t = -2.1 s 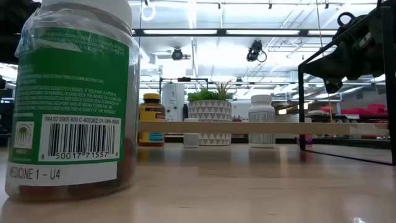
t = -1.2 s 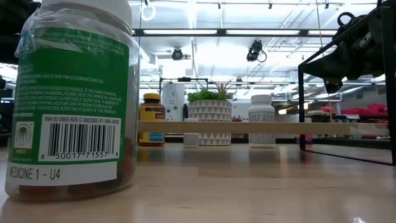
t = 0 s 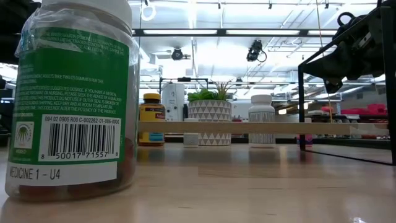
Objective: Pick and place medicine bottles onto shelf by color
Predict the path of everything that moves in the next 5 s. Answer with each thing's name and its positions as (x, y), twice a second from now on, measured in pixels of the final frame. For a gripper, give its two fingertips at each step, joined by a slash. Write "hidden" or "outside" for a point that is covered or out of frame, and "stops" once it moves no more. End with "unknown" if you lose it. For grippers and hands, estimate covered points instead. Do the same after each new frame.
wooden shelf with black frame: (214, 111) (214, 111) (214, 111) (214, 111) (211, 112) (205, 112) stops
robot's left gripper: (111, 68)/(111, 66) (111, 68)/(111, 66) (112, 65)/(112, 64) (112, 20)/(112, 18) (133, 3)/(133, 1) outside outside outside (120, 16)/outside (100, 40)/(114, 23) (97, 49)/(113, 33)
robot's right gripper: (301, 71)/(301, 71) (301, 71)/(301, 71) (301, 71)/(301, 71) (301, 71)/(301, 71) (299, 67)/(298, 68) (296, 47)/(296, 48) (284, 31)/(284, 32) (257, 5)/(257, 6) outside outside outside

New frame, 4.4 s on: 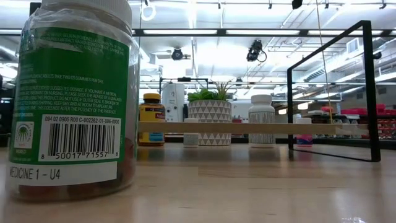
wooden shelf with black frame: (205, 112) (205, 112) (205, 112) (205, 112) (205, 112) (205, 112) (208, 112) (211, 112) (214, 112) (215, 112) (219, 112)
robot's left gripper: (100, 35)/(114, 17) (99, 51)/(115, 35) (85, 41)/(97, 27) (94, 49)/(113, 31) (93, 63)/(115, 46) (102, 74)/(124, 59) (107, 73)/(120, 64) (115, 74)/(122, 70) (119, 74)/(123, 71) (115, 74)/(119, 71) (112, 73)/(116, 70)
robot's right gripper: outside outside (257, 2)/(258, 3) (257, 8)/(258, 9) stops

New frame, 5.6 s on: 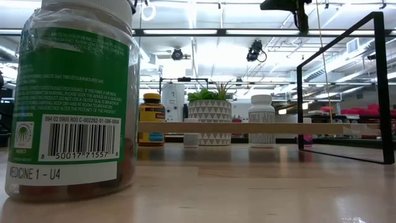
large white medicine bottle: (262, 121) (262, 121) (262, 121) (262, 121) (262, 121) (262, 121) (262, 121) (263, 119) (263, 112) (257, 82) (265, 80)
robot's left gripper: (106, 69)/(118, 62) (114, 42)/(125, 31) (129, 10)/outside outside outside outside outside outside outside outside outside
robot's right gripper: (260, 7)/(260, 8) (257, 7)/(259, 17) (237, 16)/(244, 33) (247, 67)/(261, 76) (252, 86)/(272, 91) (251, 98)/(272, 101) (252, 102)/(270, 105) (253, 102)/(267, 104) (253, 94)/(267, 99) (245, 54)/(257, 64) (263, 48)/(274, 56)

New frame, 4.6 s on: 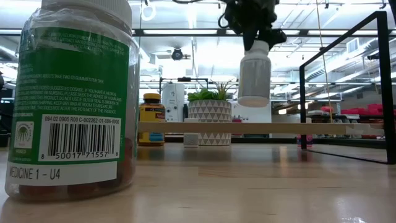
large white medicine bottle: (255, 74) (267, 81) (279, 87) (282, 90) stops
robot's left gripper: outside outside outside outside outside outside outside outside (173, 15)/(179, 4) outside outside
robot's right gripper: (249, 50)/(260, 60) (265, 48)/(275, 56) (272, 64)/(281, 70) (272, 71)/(281, 77) (272, 63)/(285, 71) (267, 49)/(284, 63) (260, 42)/(279, 58) (250, 50)/(270, 62) (232, 46)/(253, 58) (242, 49)/(261, 59) (263, 69)/(281, 72)

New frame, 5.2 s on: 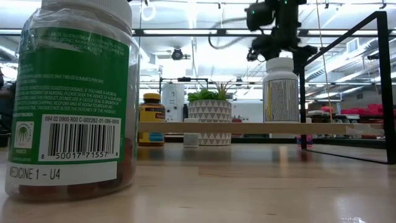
small pink medicine bottle: (304, 133) (304, 133) (304, 133) (304, 133) (304, 133) (303, 133) (304, 133) (278, 102) (261, 70) (258, 33) (260, 13)
robot's right gripper: (274, 77)/(295, 80) (294, 98)/(316, 95) (294, 110)/(315, 108) (294, 121)/(317, 119) (292, 124)/(312, 124) (294, 124)/(308, 124) (297, 124)/(309, 124) (268, 96)/(278, 99) (257, 59)/(267, 64) (256, 20)/(265, 30) outside/(265, 10)

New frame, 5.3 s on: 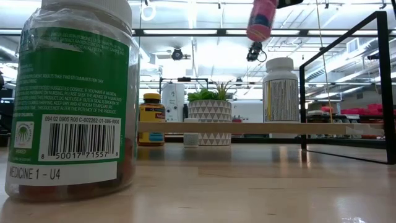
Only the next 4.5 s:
small pink medicine bottle: (262, 17) (285, 44) (281, 58) (283, 63) (297, 77) (304, 85) (305, 89) (301, 90) (302, 95) (302, 97)
robot's right gripper: (260, 0)/(269, 16) (281, 32)/(292, 40) (273, 48)/(280, 54) (278, 45)/(273, 53) (299, 68)/(288, 73) (306, 84)/(295, 87) (309, 74)/(302, 79) (299, 79)/(295, 85) (301, 78)/(297, 85) (305, 67)/(302, 79)

